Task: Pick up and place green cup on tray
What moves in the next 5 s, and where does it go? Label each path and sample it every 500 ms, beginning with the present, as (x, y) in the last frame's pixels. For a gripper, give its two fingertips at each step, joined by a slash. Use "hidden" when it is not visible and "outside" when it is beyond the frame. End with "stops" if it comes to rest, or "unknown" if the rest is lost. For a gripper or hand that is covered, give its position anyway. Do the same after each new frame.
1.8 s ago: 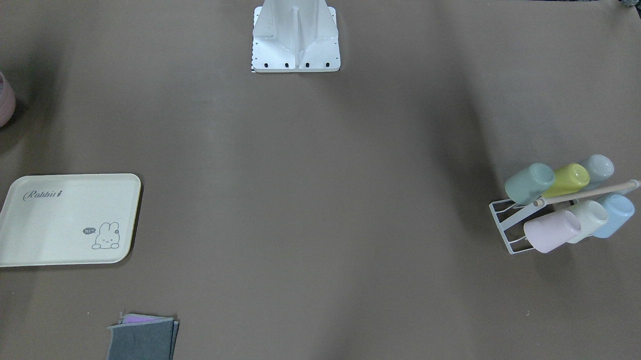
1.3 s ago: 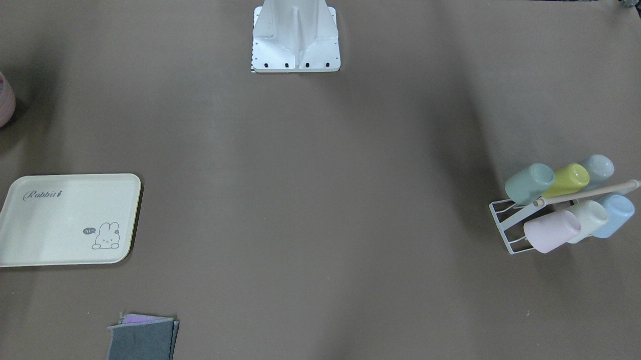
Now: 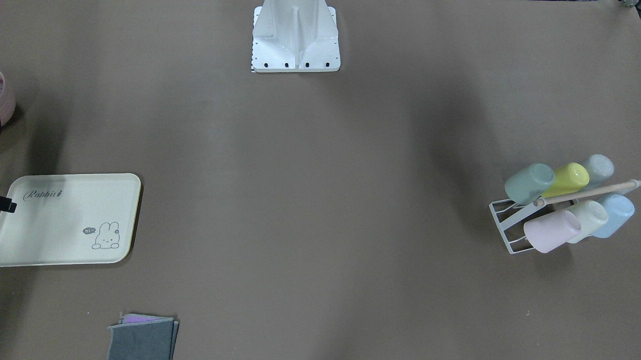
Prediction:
white rabbit tray: (67, 220) (67, 220) (67, 220) (67, 220) (68, 220) (69, 220) (71, 216) (75, 206) (78, 196) (108, 183) (161, 169)
robot's left gripper: outside outside/(624, 117) (616, 112)/(562, 110) (557, 116)/(506, 110) (494, 127)/(460, 114) (496, 134)/(484, 119) (509, 138)/(514, 123) (505, 153)/(520, 135) (502, 162)/(521, 143) (504, 167)/(526, 149) (509, 173)/(531, 153)
robot's right gripper: (13, 207)/outside (14, 214)/outside (11, 214)/outside (8, 211)/outside (14, 210)/outside (14, 209)/(3, 209) (10, 209)/(7, 209) (4, 206)/(2, 206) (6, 184)/(4, 184) (19, 162)/(17, 163) (87, 151)/(85, 151)

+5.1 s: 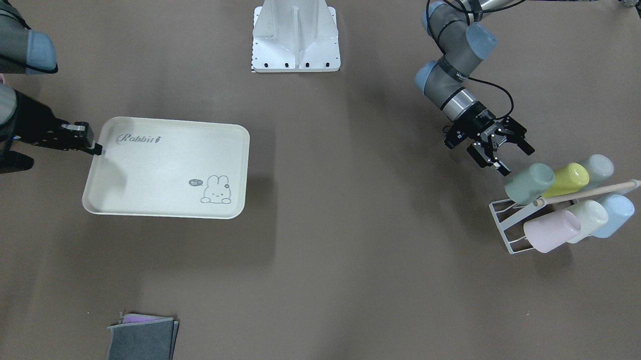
white rabbit tray: (167, 167) (231, 156) (293, 145) (312, 141) (317, 147) (321, 154) stops
green cup: (529, 183) (529, 183) (529, 183) (529, 183) (538, 176) (547, 168) (567, 153) (542, 151) (502, 151) (423, 138) (344, 125)
robot's left gripper: (509, 173)/(531, 154) (511, 186)/(533, 165) (513, 199)/(536, 178) (519, 201)/(540, 181) (523, 199)/(540, 183) (539, 185)/(555, 171) (559, 169)/(578, 155) (563, 157)/(578, 151) (492, 158)/(490, 162) (385, 146)/(370, 141) (328, 131)/(314, 115)
robot's right gripper: (98, 151)/(96, 151) (179, 144)/(177, 144) (233, 131)/(231, 131) (257, 128)/(255, 128) (266, 135)/(264, 135) (267, 141)/(254, 143) (244, 153)/(212, 160) (171, 154)/(137, 162) (77, 148)/(38, 155) outside outside

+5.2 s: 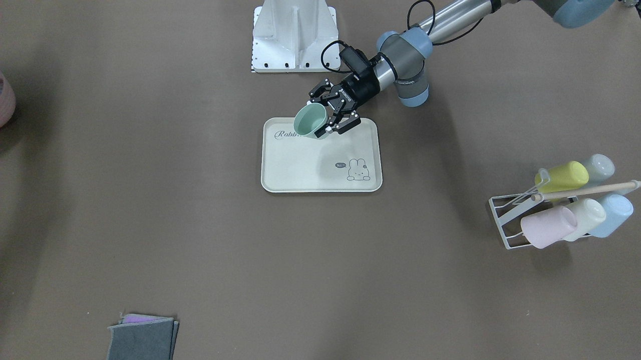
green cup: (312, 120) (312, 130) (311, 141) (309, 147) (307, 146) (311, 145) stops
robot's left gripper: (316, 134)/(302, 117) (314, 147)/(301, 130) (314, 154)/(300, 135) (311, 162)/(298, 144) (310, 161)/(296, 142) (311, 159)/(297, 140) (315, 160)/(298, 135) (316, 159)/(298, 132) (321, 150)/(301, 122) (337, 157)/(309, 132) (409, 207)/(366, 190)

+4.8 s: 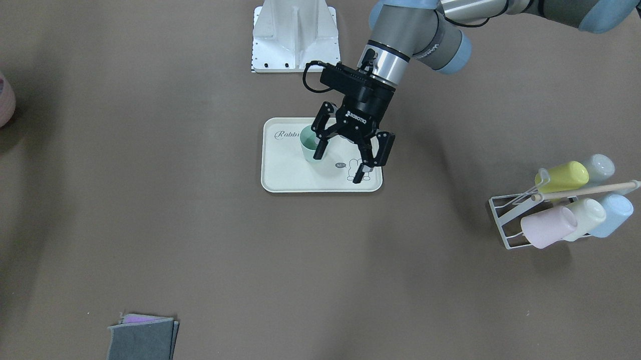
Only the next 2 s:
robot's left gripper: (355, 182)/(320, 160) (513, 229)/(458, 219) outside/(612, 222) outside outside

